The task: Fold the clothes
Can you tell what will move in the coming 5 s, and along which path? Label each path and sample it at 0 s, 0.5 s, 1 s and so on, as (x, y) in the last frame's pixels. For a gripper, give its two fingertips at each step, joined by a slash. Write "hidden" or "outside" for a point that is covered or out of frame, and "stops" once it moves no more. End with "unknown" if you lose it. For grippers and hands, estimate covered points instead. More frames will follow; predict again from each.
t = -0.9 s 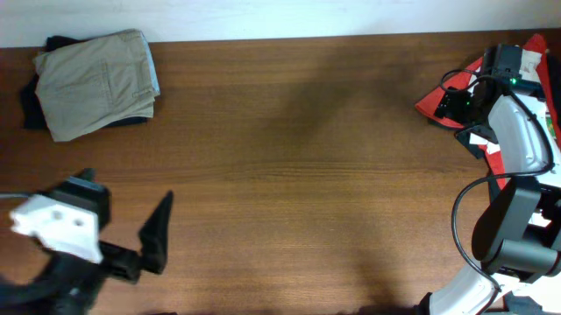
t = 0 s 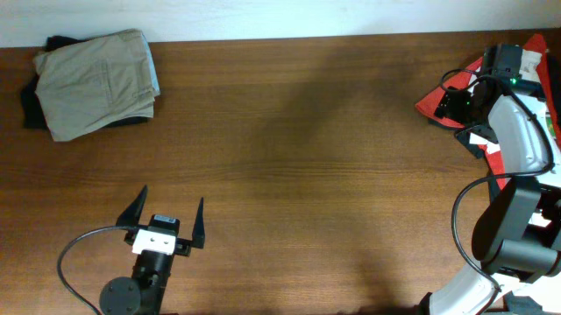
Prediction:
robot's right gripper: (444, 112)/(483, 130) (444, 112)/(483, 130) (444, 112)/(483, 130) (444, 112)/(483, 130) (455, 99)/(496, 118) (519, 70)/outside (476, 137)/(532, 154) (401, 188)/(449, 184) (394, 187)/(441, 180) (390, 193)/(436, 186) (390, 193)/(436, 186)

